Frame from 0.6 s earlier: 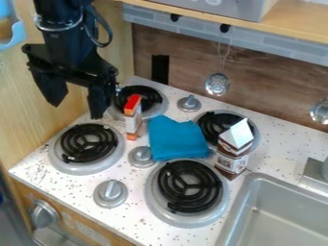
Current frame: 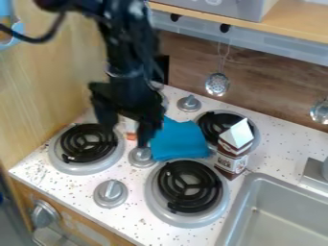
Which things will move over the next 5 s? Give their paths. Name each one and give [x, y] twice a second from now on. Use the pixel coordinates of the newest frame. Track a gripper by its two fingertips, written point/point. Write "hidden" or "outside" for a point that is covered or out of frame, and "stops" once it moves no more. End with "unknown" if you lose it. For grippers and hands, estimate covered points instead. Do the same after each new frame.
brown and white chocolate milk carton: [234, 149] [234, 149] [234, 149] [234, 149] [234, 149] [233, 147] [235, 147] [235, 148] [226, 149] [209, 146] [159, 143]
black robot gripper: [108, 134]/[142, 147] [141, 131]/[172, 147] [173, 128]/[201, 147] [196, 125]/[223, 141] [204, 126]/[232, 139] [209, 128]/[239, 140] [216, 135]/[247, 148] [216, 138]/[244, 153] [206, 139]/[235, 154] [187, 134]/[216, 150] [136, 132]/[167, 147]

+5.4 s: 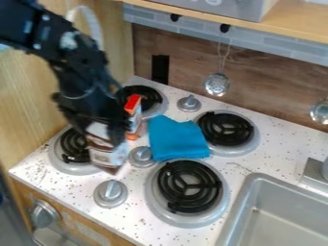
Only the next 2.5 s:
brown and white chocolate milk carton: [108, 143] [87, 160] [82, 167] [77, 166] [74, 166] [72, 166]
black robot gripper: [84, 134]/[116, 146] [66, 153]/[97, 160] [62, 160]/[93, 167] [56, 160]/[88, 167] [52, 162]/[86, 168] [49, 163]/[84, 168]

